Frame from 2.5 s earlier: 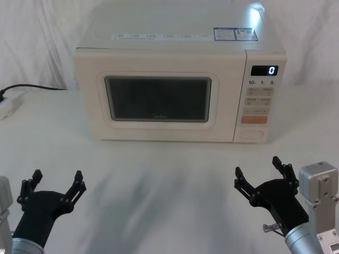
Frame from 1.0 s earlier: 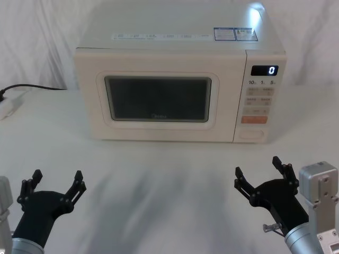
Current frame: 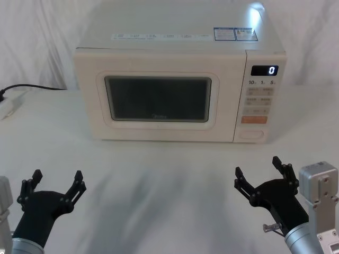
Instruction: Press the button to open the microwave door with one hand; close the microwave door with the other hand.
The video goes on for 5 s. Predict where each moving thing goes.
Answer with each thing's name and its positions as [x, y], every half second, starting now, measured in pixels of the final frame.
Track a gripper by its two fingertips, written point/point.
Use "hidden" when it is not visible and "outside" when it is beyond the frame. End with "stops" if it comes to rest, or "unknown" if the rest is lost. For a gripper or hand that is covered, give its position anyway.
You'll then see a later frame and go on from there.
robot's right gripper: [237, 164]/[273, 156] [240, 163]/[269, 156] [248, 161]/[261, 158] [256, 162]/[257, 161] [257, 154]/[258, 154] [256, 144]/[257, 143] [254, 138]/[255, 138] [250, 135]/[251, 135] [248, 133]/[249, 133] [246, 131]/[247, 130] [249, 131]/[250, 131]

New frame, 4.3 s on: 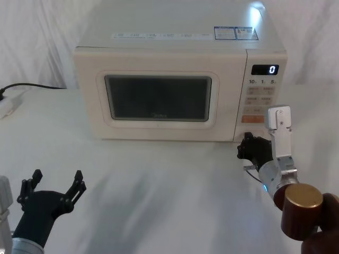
white microwave door: [160, 95] [160, 95] [160, 95] [160, 95] [160, 95] [160, 96] [154, 110] [134, 138] [116, 147] [112, 148] [112, 148]
robot's right gripper: [245, 132]/[246, 131] [248, 130]/[249, 130] [251, 131]/[252, 131] [249, 129]/[249, 129] [248, 129]/[249, 129] [249, 128]/[250, 128] [248, 126]/[249, 126] [249, 125]/[250, 125] [246, 128]/[247, 128] [246, 133]/[247, 133] [263, 143]/[264, 143]

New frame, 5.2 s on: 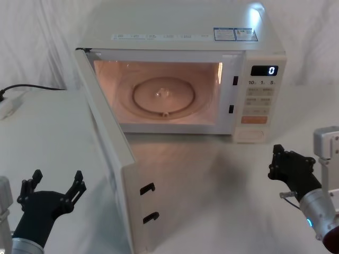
robot's right gripper: [275, 144]/[276, 144] [284, 142]/[298, 141] [283, 145]/[312, 143] [283, 147]/[318, 144] stops

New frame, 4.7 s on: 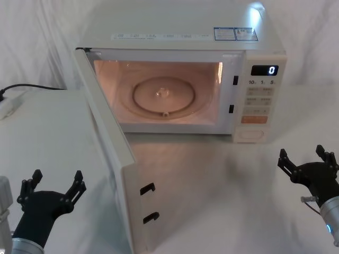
white microwave door: [112, 148] [112, 148] [112, 148] [112, 148] [112, 148] [112, 148] [112, 148] [116, 147] [120, 147] [133, 137] [149, 125]
robot's left gripper: [38, 170]/[76, 170] [37, 170]/[76, 170] [44, 170]/[70, 170] [52, 171]/[60, 171] [55, 172]/[56, 172] [44, 158]/[45, 158] [33, 142]/[34, 142] [68, 134]/[69, 134] [98, 120]/[99, 120] [118, 111]/[118, 111] [137, 94]/[138, 94]

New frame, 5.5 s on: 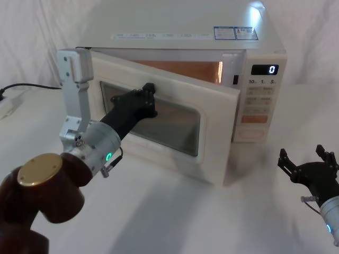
white microwave door: [157, 115] [159, 109] [161, 102] [162, 99] [162, 97] stops
robot's left gripper: [150, 84]/[151, 84] [152, 78]/[153, 79] [163, 70]/[164, 70] [163, 66]/[164, 66] [165, 64]/[166, 64] [164, 64]/[165, 64] [162, 63]/[163, 63] [162, 63]/[163, 63] [162, 62]/[162, 63] [140, 67]/[141, 67] [102, 89]/[107, 90]

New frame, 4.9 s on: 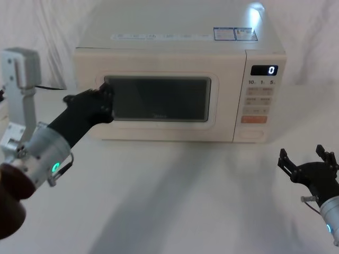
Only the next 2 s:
robot's left gripper: [107, 84]/[109, 85] [87, 114]/[103, 117] [62, 135]/[95, 139] [58, 149]/[93, 151] [55, 155]/[89, 156]

